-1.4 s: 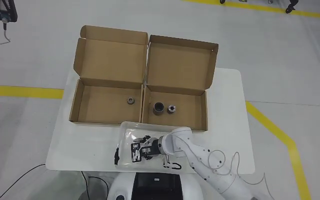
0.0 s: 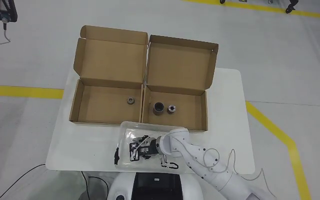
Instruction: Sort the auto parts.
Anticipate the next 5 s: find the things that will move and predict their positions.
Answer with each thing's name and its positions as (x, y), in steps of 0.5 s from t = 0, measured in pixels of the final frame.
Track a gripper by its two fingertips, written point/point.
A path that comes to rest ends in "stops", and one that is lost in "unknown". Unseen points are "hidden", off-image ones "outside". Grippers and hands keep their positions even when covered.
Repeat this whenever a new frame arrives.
small metal roller bearing: hidden hidden (131, 138) (121, 119) (118, 99) (127, 97) (123, 97) (118, 99) (120, 102) (122, 105) (122, 105)
robot's right gripper: (136, 158)/(135, 140) (133, 147)/(133, 144) (130, 144)/(131, 140) (117, 125)/(117, 121) (115, 102)/(116, 98) (125, 102)/(126, 97) (123, 104)/(124, 99) (113, 99)/(114, 95) (112, 105)/(113, 102) (118, 107)/(119, 105) (117, 109)/(120, 103)

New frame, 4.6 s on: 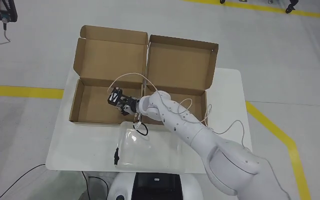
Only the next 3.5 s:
robot's right gripper: (117, 108)/(118, 105) (115, 110)/(120, 100) (108, 108)/(115, 92) (109, 109)/(120, 81) (123, 111)/(137, 80) (152, 115)/(172, 86) (180, 122)/(208, 99) (196, 129)/(231, 114)

